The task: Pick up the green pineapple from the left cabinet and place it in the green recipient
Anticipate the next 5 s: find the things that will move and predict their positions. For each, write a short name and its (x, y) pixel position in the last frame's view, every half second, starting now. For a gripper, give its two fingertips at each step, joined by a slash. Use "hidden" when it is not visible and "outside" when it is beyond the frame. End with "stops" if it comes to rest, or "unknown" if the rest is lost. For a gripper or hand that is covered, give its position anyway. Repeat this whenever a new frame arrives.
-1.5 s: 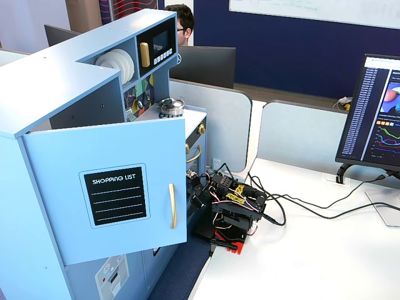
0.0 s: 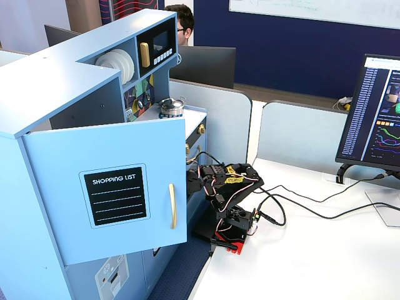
green toy pineapple: hidden hidden hidden hidden hidden hidden hidden hidden (149, 124) (134, 118) hidden
black robot gripper: (154, 189)/(157, 181) (141, 194)/(146, 182) (127, 199)/(135, 182) (124, 195)/(130, 182) (120, 192)/(125, 181) (117, 187)/(121, 178) (125, 178)/(130, 170) (152, 164)/(156, 156) (148, 136)/(154, 130) (133, 124)/(138, 118) (133, 130)/(141, 120)

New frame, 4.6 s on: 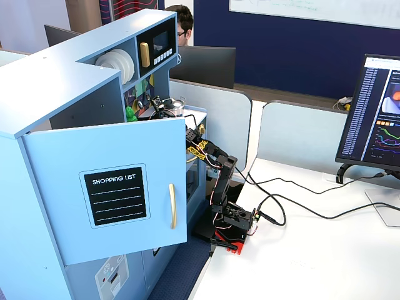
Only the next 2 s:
black robot gripper: (129, 123)/(135, 117) (134, 132)/(143, 121) (149, 165)/(155, 157) (165, 199)/(167, 195) (167, 204)/(169, 200)

